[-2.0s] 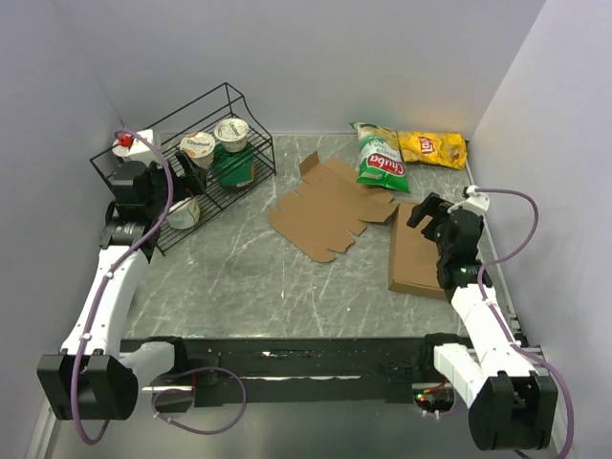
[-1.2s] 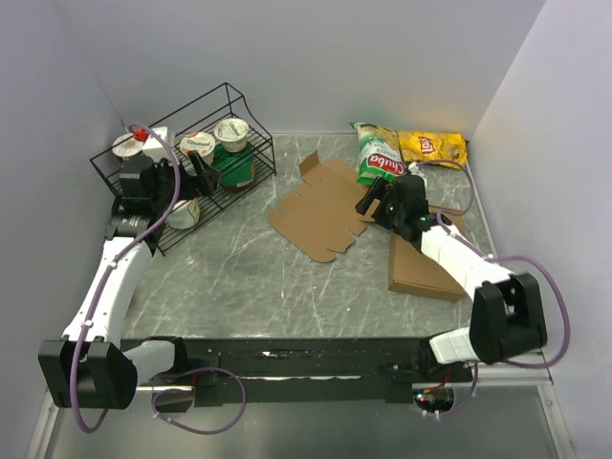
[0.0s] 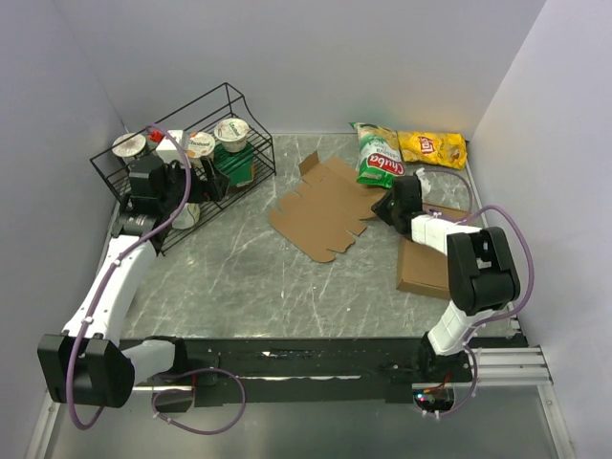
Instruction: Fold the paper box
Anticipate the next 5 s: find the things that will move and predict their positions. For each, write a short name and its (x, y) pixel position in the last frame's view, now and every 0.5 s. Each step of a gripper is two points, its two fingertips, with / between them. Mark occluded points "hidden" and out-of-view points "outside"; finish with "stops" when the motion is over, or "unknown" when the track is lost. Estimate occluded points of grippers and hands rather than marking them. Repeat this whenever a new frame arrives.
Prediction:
flat brown cardboard box blank: (328, 206) (323, 221) (313, 212) (309, 212) (307, 218) (313, 216) (304, 224) (308, 245) (307, 252) (306, 257) (309, 252)
robot's left gripper: (200, 178)/(229, 179) (219, 181)/(243, 183) (226, 190)/(246, 189) (230, 195)/(249, 192) (245, 201)/(256, 197) (258, 201)/(258, 201) (251, 203)/(251, 203) (255, 216)/(255, 216) (258, 218)/(258, 218) (253, 210)/(259, 215) (228, 200)/(249, 208)
robot's right gripper: (375, 206)/(379, 210) (375, 206)/(375, 206) (366, 193)/(366, 193) (361, 196)/(361, 196) (358, 200)/(358, 200) (355, 206)/(364, 201) (366, 189)/(391, 178) (331, 170)/(346, 144) (316, 210)/(322, 190) (316, 217)/(316, 217) (328, 215)/(328, 215)

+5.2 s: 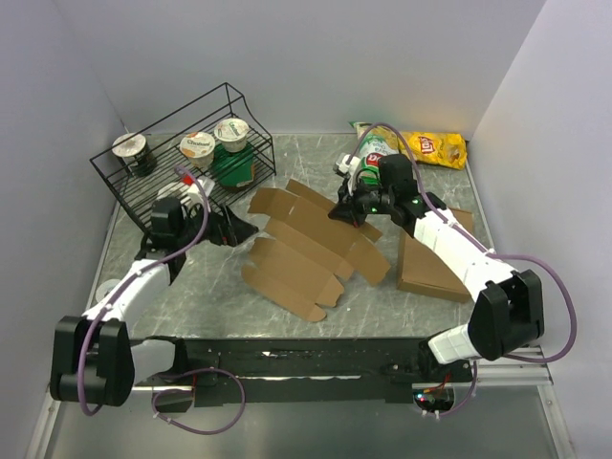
robot's left gripper: (238, 223)/(257, 228) (259, 225)/(270, 229) (273, 225)/(274, 225) (270, 229)/(275, 229) (268, 233)/(277, 234) (261, 228)/(274, 230) (266, 219)/(276, 223) (265, 221)/(277, 225) (266, 222)/(276, 225) (278, 227)/(280, 228) (281, 228)/(281, 228)

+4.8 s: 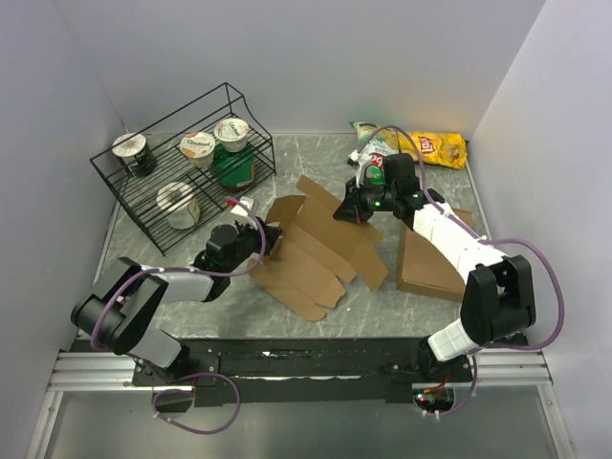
flat brown cardboard box blank: (316, 249) (317, 249) (316, 255) (315, 260) (312, 270) (308, 275) (309, 276) stops
robot's left gripper: (281, 229)/(281, 229) (282, 231)/(282, 231) (282, 233)/(282, 233) (286, 239)/(286, 239) (290, 246)/(293, 247) (274, 243)/(293, 247) (259, 225)/(276, 233) (259, 223)/(276, 234) (261, 223)/(277, 237) (271, 220)/(281, 232) (283, 230)/(287, 236)
robot's right gripper: (333, 215)/(333, 215) (336, 214)/(336, 214) (337, 216)/(337, 216) (331, 227)/(331, 227) (325, 238)/(325, 238) (321, 240)/(321, 240) (320, 242)/(320, 242) (315, 245)/(315, 245) stops

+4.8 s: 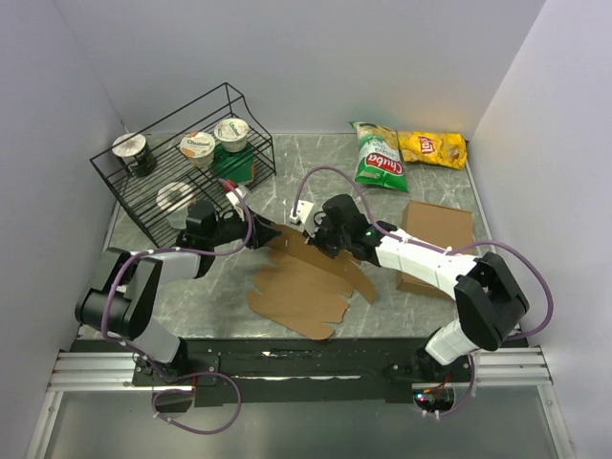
robot's left gripper: (276, 225)/(282, 232) (287, 230)/(291, 233) (291, 227)/(301, 230) (246, 216)/(268, 220) (235, 212)/(255, 208) (248, 213)/(264, 211) (250, 235)/(266, 233) (254, 235)/(267, 235) (257, 235)/(270, 239) (266, 237)/(268, 238) (267, 239)/(267, 239)
robot's right gripper: (315, 245)/(315, 245) (316, 243)/(316, 243) (320, 242)/(320, 242) (317, 241)/(317, 241) (316, 241)/(316, 241) (315, 243)/(315, 243) (316, 244)/(316, 244) (316, 245)/(316, 245) (315, 245)/(315, 245) (316, 251)/(319, 244) (320, 245)/(327, 234)

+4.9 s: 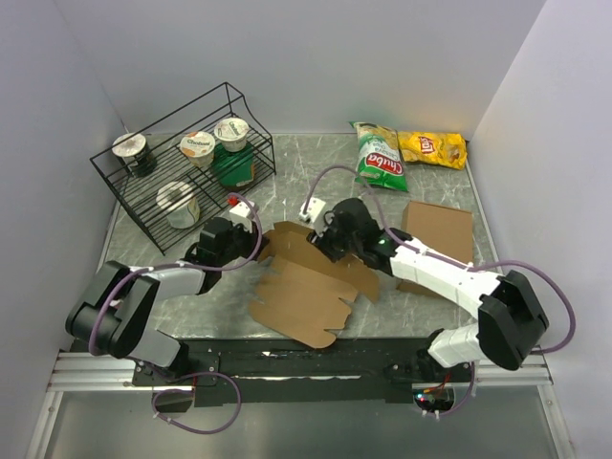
flat brown cardboard box blank: (310, 283) (310, 281) (304, 285) (296, 290) (294, 291) (294, 291) (295, 291) (295, 292) stops
robot's left gripper: (268, 239)/(268, 239) (266, 239)/(266, 239) (265, 238)/(265, 238) (262, 232)/(266, 233) (243, 217)/(261, 221) (261, 213)/(277, 217) (266, 226)/(281, 231) (258, 231)/(278, 236) (237, 215)/(258, 215) (228, 241)/(247, 236) (244, 266)/(255, 263)
robot's right gripper: (319, 248)/(326, 236) (324, 240)/(327, 234) (323, 245)/(323, 245) (320, 252)/(320, 252) (319, 250)/(319, 250) (319, 251)/(319, 251) (319, 250)/(319, 250) (321, 250)/(321, 250) (317, 257)/(317, 257) (311, 265)/(311, 265) (310, 266)/(310, 266)

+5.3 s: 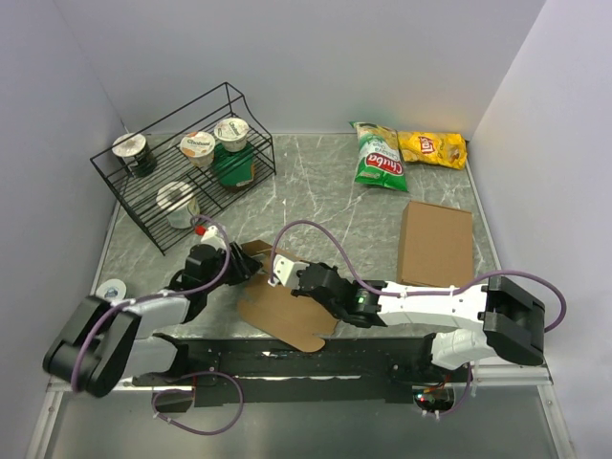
flat brown cardboard box blank: (293, 296) (293, 296) (292, 296) (291, 296) (290, 296) (290, 294) (289, 295) (286, 304) (285, 311) (289, 302) (288, 278)
robot's left gripper: (253, 266)/(261, 263) (262, 263)/(269, 262) (274, 266)/(280, 265) (256, 252)/(267, 251) (228, 226)/(240, 223) (241, 236)/(251, 233) (258, 227)/(266, 227) (271, 252)/(277, 253) (270, 259)/(277, 260) (269, 247)/(276, 247) (262, 221)/(269, 220)
robot's right gripper: (310, 267)/(310, 267) (309, 267)/(309, 267) (310, 266)/(310, 266) (310, 265)/(310, 265) (310, 264)/(310, 264) (310, 264)/(310, 264) (310, 264)/(310, 264) (312, 265)/(312, 265) (313, 270)/(313, 270) (310, 258)/(310, 258) (300, 237)/(300, 237)

